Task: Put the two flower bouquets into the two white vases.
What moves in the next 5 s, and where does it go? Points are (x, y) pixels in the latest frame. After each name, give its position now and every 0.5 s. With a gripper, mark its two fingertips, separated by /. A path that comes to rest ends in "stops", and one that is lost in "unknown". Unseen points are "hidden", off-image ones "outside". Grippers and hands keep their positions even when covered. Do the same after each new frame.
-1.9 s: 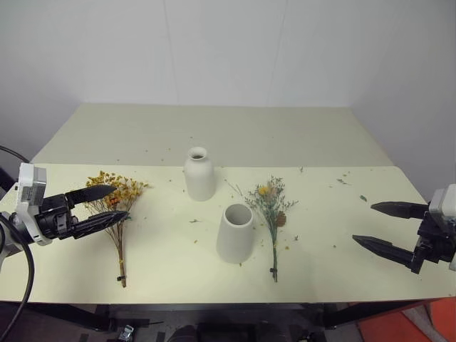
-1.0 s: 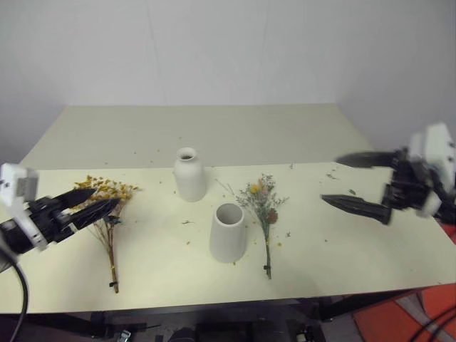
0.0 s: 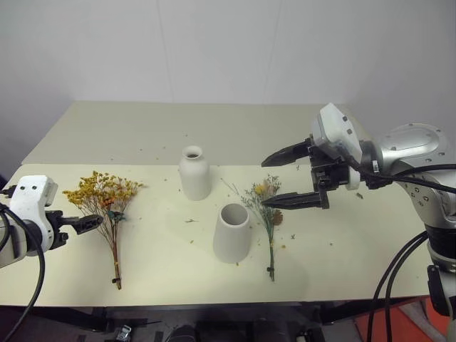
yellow flower bouquet: (109, 217) (108, 217) (107, 217) (111, 118) (114, 43) (140, 41) (167, 47) (180, 56) (187, 74) (184, 90) (180, 100)
left gripper: (98, 217)/(103, 220) (106, 219)/(110, 224) (114, 222)/(116, 228) (121, 146)/(126, 149) (131, 66)/(136, 68) (158, 67)/(162, 69) (182, 73)/(187, 75) (191, 80)/(195, 82) (195, 102)/(200, 105) (195, 116)/(200, 121) (188, 123)/(195, 130)
right gripper: (261, 165)/(261, 203) (261, 164)/(259, 200) (261, 162)/(256, 197) (262, 162)/(256, 198) (270, 151)/(255, 182) (274, 146)/(255, 174) (279, 145)/(257, 172) stops

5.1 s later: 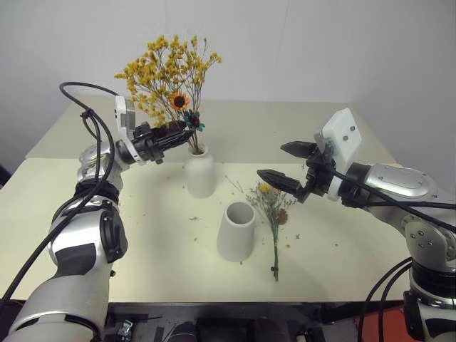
yellow flower bouquet: (179, 102) (188, 116) (191, 123) stops
green bouquet with yellow ball flower: (272, 216) (274, 216) (270, 215) (270, 215) (267, 214) (266, 213) (271, 212) (266, 214) (289, 190) (342, 87) (322, 57)
left gripper: (186, 124)/(194, 132) (181, 134)/(187, 144) (166, 131)/(171, 143) (110, 116)/(113, 127) (168, 150)/(165, 162) (185, 166)/(180, 181) (193, 169)/(187, 184) (197, 172)/(192, 188) (197, 174)/(192, 190) (192, 177)/(187, 192) (186, 187)/(180, 203)
right gripper: (280, 148)/(256, 171) (281, 147)/(258, 169) (285, 149)/(261, 170) (306, 189)/(284, 208) (288, 197)/(275, 228) (271, 207)/(261, 235) (277, 220)/(274, 233) (284, 224)/(283, 229) (304, 203)/(302, 209) (333, 140)/(329, 145) (300, 113)/(294, 115)

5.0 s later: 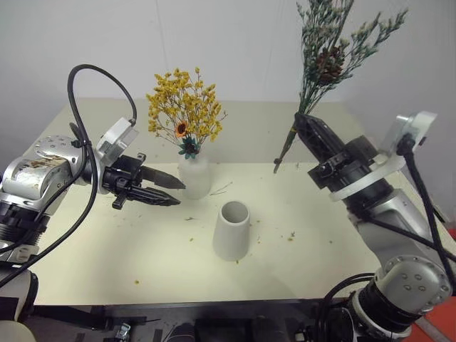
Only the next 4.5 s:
yellow flower bouquet: (187, 123) (187, 123) (187, 123) (187, 123) (187, 123) (187, 123) (187, 123) (192, 125) (194, 125) (197, 125)
green bouquet with yellow ball flower: (322, 57) (305, 74) (278, 98) (253, 121) (240, 146) (224, 199) (225, 200) (227, 201) (229, 201) (232, 200)
left gripper: (186, 187)/(180, 203) (184, 196)/(179, 210) (184, 200)/(179, 214) (183, 203)/(178, 216) (183, 202)/(179, 216) (185, 199)/(180, 214) (187, 197)/(182, 212) (177, 197)/(172, 212) (149, 195)/(142, 223) (142, 187)/(138, 220)
right gripper: (300, 113)/(294, 115) (280, 132)/(275, 134) (259, 154)/(254, 156) (244, 168)/(238, 171) (239, 180)/(229, 187) (256, 183)/(234, 209) (288, 190)/(266, 214) (340, 203)/(323, 233) (330, 204)/(319, 236) (326, 201)/(314, 231)

